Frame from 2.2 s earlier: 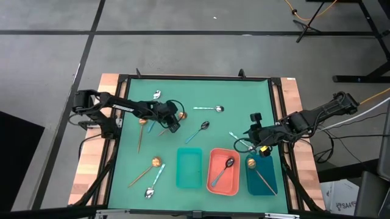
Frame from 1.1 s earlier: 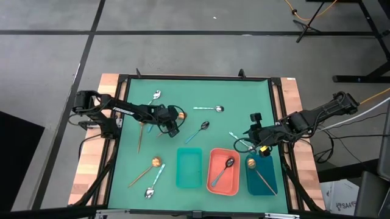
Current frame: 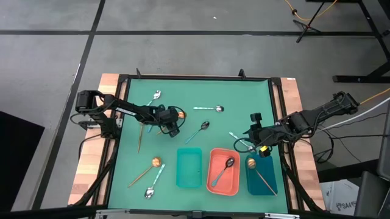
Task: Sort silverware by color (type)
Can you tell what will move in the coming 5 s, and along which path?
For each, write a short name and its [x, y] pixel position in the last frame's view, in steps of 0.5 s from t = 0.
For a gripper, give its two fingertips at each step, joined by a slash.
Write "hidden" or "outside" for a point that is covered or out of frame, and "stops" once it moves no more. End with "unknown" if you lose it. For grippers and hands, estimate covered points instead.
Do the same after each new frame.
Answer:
gold spoon: [171, 123] [181, 119] [194, 114] [215, 111] [221, 124] [220, 125] stops
robot's left gripper: [173, 121]/[175, 123] [179, 120]/[179, 120] [197, 109]/[197, 110] [215, 109]/[215, 110] [217, 124]/[217, 125] [217, 126]/[217, 127] [217, 128]/[217, 129] [217, 128]/[217, 129] [217, 128]/[217, 129] [217, 127]/[217, 128] [217, 125]/[217, 127]
robot's right gripper: [245, 139]/[244, 134] [244, 138]/[244, 133] [239, 134]/[239, 128] [234, 123]/[236, 117] [228, 131]/[228, 125] [217, 132]/[218, 126] [215, 128]/[217, 122] [215, 128]/[217, 122] [212, 128]/[213, 122] [212, 127]/[213, 126] [212, 126]/[212, 126]

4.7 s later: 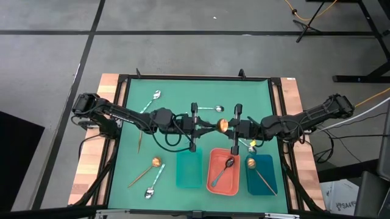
gold spoon: [220, 127] [219, 127] [225, 125] [239, 134] [255, 163] [259, 170] [260, 172] stops
robot's left gripper: [217, 126]/[217, 128] [217, 124]/[217, 128] [216, 126]/[216, 132] [214, 128]/[214, 135] stops
robot's right gripper: [213, 126]/[213, 126] [213, 126]/[213, 126] [218, 123]/[218, 123] [235, 135]/[235, 135] [250, 154]/[250, 154] [261, 166]/[261, 166] [260, 169]/[260, 169] [258, 167]/[258, 167] stops

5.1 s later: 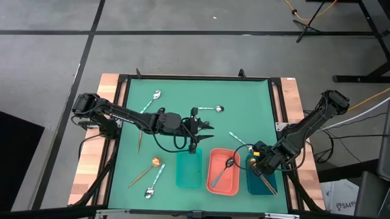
robot's left gripper: [214, 129]/[214, 135] [214, 129]/[214, 135] [213, 129]/[213, 136] [213, 131]/[213, 137] [212, 124]/[213, 131] [206, 123]/[208, 129] [183, 116]/[186, 121] [160, 107]/[163, 110] [156, 112]/[159, 115] stops
robot's right gripper: [257, 166]/[259, 165] [257, 166]/[259, 165] [257, 167]/[259, 166] [254, 166]/[255, 164] [249, 160]/[250, 158] [246, 153]/[246, 151] stops

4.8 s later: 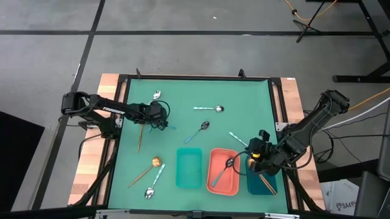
dark spoon with blue handle: [156, 120] [157, 120] [158, 119] [174, 119] [193, 123] [194, 123] [196, 123] [197, 123] [197, 123] [198, 120] [198, 120]
robot's left gripper: [157, 115]/[160, 117] [157, 115]/[159, 117] [161, 116]/[162, 116] [180, 117]/[180, 117] [197, 121]/[197, 122] [201, 125]/[201, 125] [201, 122]/[201, 122] [201, 122]/[201, 123] [201, 122]/[201, 122] [201, 119]/[201, 119] [201, 118]/[201, 118]
robot's right gripper: [245, 152]/[245, 149] [245, 152]/[245, 149] [244, 151]/[245, 149] [242, 149]/[243, 147] [232, 149]/[232, 146] [227, 152]/[227, 149] [210, 144]/[209, 142] [202, 134]/[201, 132] [200, 136]/[199, 134] [198, 131]/[197, 130] [197, 130]/[196, 129]

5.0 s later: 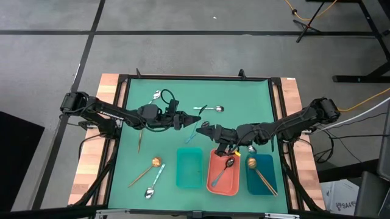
dark spoon with blue handle: [198, 120] [198, 119] [198, 119] [198, 120] [198, 120] [197, 123] [199, 130] [208, 145] [219, 161] [229, 173] [224, 171]
robot's right gripper: [197, 130]/[196, 129] [194, 124]/[193, 123] [193, 125]/[193, 124] [193, 125]/[193, 124] [193, 125]/[193, 125] [194, 125]/[194, 125] [196, 132]/[196, 132] [205, 146]/[205, 146] [216, 162]/[216, 162] [230, 179]/[230, 179] [226, 177]/[226, 177]

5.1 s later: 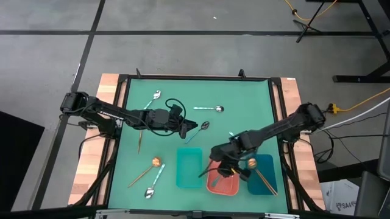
robot's left gripper: [196, 123]/[198, 125] [196, 124]/[197, 125] [196, 124]/[197, 125] [196, 124]/[197, 125] [195, 124]/[197, 126] [190, 127]/[192, 129] [170, 135]/[172, 137] [162, 133]/[165, 134] [144, 127]/[147, 128] [139, 127]/[143, 128] [139, 131]/[143, 132]
robot's right gripper: [225, 178]/[225, 177] [224, 177]/[224, 177] [224, 176]/[224, 176] [225, 177]/[222, 175] [225, 177]/[222, 175] [224, 173]/[222, 171] [218, 166]/[215, 163] [216, 162]/[213, 159] stops

